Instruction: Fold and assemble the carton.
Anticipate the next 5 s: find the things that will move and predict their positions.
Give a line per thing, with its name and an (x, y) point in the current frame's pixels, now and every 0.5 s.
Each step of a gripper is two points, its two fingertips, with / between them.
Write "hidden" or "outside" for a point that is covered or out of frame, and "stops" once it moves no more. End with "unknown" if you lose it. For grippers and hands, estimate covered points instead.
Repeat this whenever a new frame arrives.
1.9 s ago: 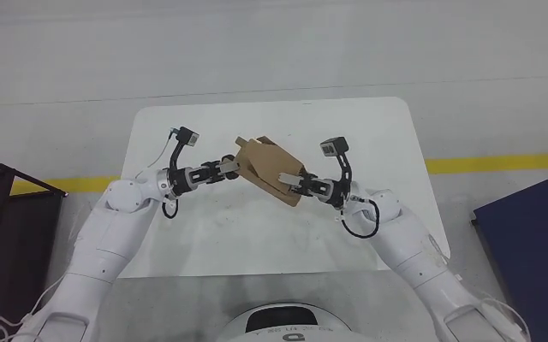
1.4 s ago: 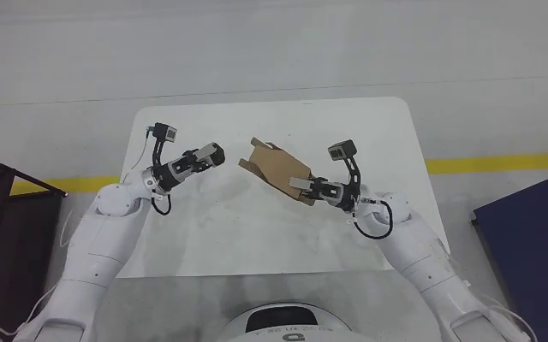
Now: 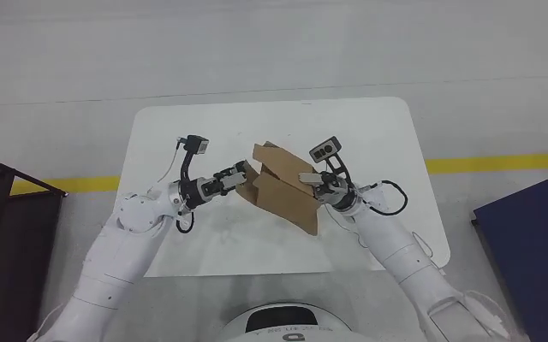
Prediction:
brown cardboard carton: (283, 188) (284, 190) (280, 194) (280, 194) (298, 177) (302, 168) (299, 172) (298, 176) (295, 180) (291, 183) (292, 183)
left gripper: (246, 176)/(249, 168) (259, 176)/(255, 168) (255, 175)/(254, 165) (232, 161)/(234, 156) (225, 157)/(229, 154) (237, 155)/(238, 149) (258, 150)/(249, 137) (270, 140)/(254, 130) (277, 148)/(254, 130) (276, 158)/(250, 131) (276, 161)/(248, 130)
right gripper: (300, 177)/(301, 181) (295, 188)/(297, 192) (292, 191)/(294, 194) (292, 190)/(293, 193) (310, 168)/(309, 172) (315, 158)/(313, 163) (311, 161)/(308, 165) (309, 162)/(307, 166) (306, 163)/(304, 167) (302, 165)/(299, 170) (302, 165)/(299, 169)

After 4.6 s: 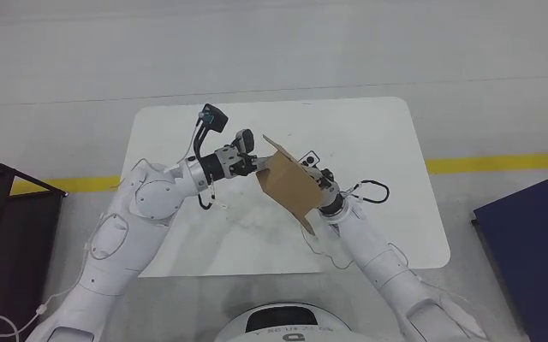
left gripper: (276, 160)/(248, 132) (276, 161)/(248, 130) (277, 163)/(248, 128) (277, 164)/(247, 126) (273, 159)/(244, 123) (279, 157)/(254, 126) (287, 158)/(266, 133) (289, 160)/(269, 135) (275, 155)/(248, 121) (237, 124)/(246, 131) (218, 111)/(249, 147)

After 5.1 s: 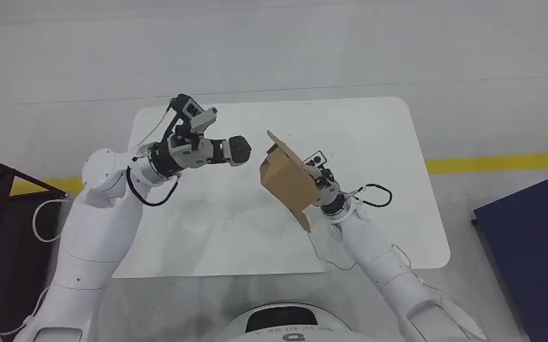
brown cardboard carton: (290, 180) (282, 186) (280, 189) (281, 189) (283, 189) (282, 187) (279, 184) (279, 183) stops
left gripper: (216, 109)/(250, 150) (228, 102)/(259, 154) (245, 109)/(267, 159) (259, 129)/(268, 162) (261, 156)/(261, 160) (251, 157)/(251, 162) (240, 140)/(253, 164) (242, 127)/(259, 169) (252, 127)/(265, 178) (252, 139)/(261, 176) (252, 151)/(258, 173)
right gripper: (303, 165)/(301, 169) (294, 173)/(292, 177) (290, 176)/(289, 180) (291, 176)/(289, 179) (293, 174)/(291, 178) (290, 173)/(288, 176) (287, 171)/(286, 175) (286, 170)/(285, 174) (286, 168)/(285, 173) stops

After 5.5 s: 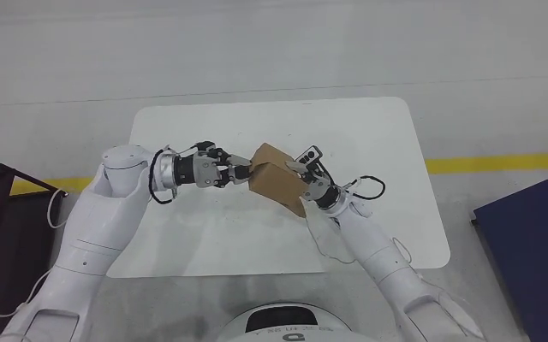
brown cardboard carton: (278, 178) (277, 180) (278, 184) (277, 187) (280, 187) (277, 188) (276, 188) (276, 186) (277, 183) (267, 186) (287, 181)
left gripper: (253, 162)/(254, 171) (247, 155)/(250, 166) (233, 137)/(237, 154) (259, 132)/(259, 147) (266, 142)/(263, 167) (271, 139)/(262, 171) (271, 136)/(261, 170) (250, 119)/(249, 171) (189, 114)/(213, 166) (167, 122)/(200, 169) (167, 122)/(200, 169)
right gripper: (286, 162)/(284, 167) (286, 167)/(284, 171) (285, 170)/(285, 174) (284, 172)/(283, 176) (285, 173)/(285, 177) (283, 174)/(282, 178) (282, 174)/(281, 178) (283, 171)/(282, 175) (285, 168)/(284, 172) (252, 181)/(254, 185) (277, 180)/(280, 183)

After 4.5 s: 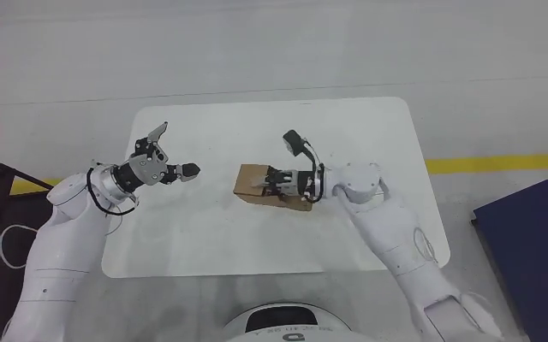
brown cardboard carton: (267, 186) (287, 181) (280, 190) (280, 188) (280, 188) (275, 185) (269, 182) (262, 180) (255, 184) (259, 184) (267, 183)
left gripper: (167, 122)/(200, 169) (167, 122)/(200, 169) (167, 122)/(200, 169) (167, 122)/(200, 169) (167, 122)/(200, 169) (167, 122)/(200, 169) (167, 122)/(200, 169) (167, 122)/(200, 169) (167, 122)/(200, 169) (173, 125)/(203, 169) (203, 140)/(219, 166)
right gripper: (252, 181)/(254, 185) (277, 180)/(280, 183) (268, 185)/(272, 188) (272, 179)/(278, 185) (280, 188)/(283, 191) (278, 187)/(280, 190) (274, 182)/(276, 186) (269, 181)/(270, 184) (261, 188)/(263, 190) (269, 186)/(271, 189) (280, 181)/(282, 185)

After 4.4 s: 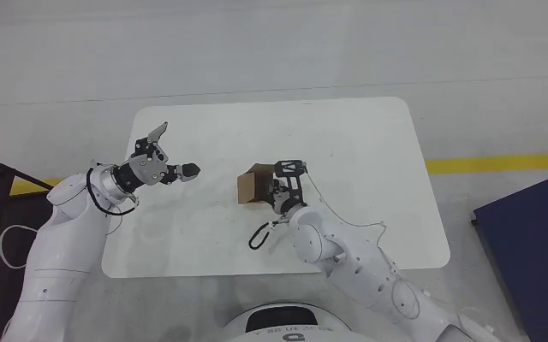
brown cardboard carton: (257, 185) (265, 183) (274, 181) (279, 180) (275, 178) (277, 166) (268, 171) (264, 183) (264, 188) (268, 183) (272, 181)
left gripper: (167, 122)/(200, 169) (197, 137)/(216, 167) (228, 151)/(231, 164) (259, 168)/(252, 169) (268, 175)/(263, 177) (270, 174)/(267, 176) (263, 182)/(260, 183) (237, 158)/(226, 177) (242, 143)/(222, 174) (258, 151)/(235, 181) (260, 165)/(237, 189)
right gripper: (266, 187)/(269, 190) (278, 182)/(280, 186) (289, 177)/(291, 181) (301, 176)/(303, 179) (303, 180)/(303, 183) (298, 182)/(299, 186) (294, 182)/(296, 186) (280, 186)/(282, 190) (259, 203)/(263, 207) (266, 199)/(269, 202) (284, 180)/(286, 185)

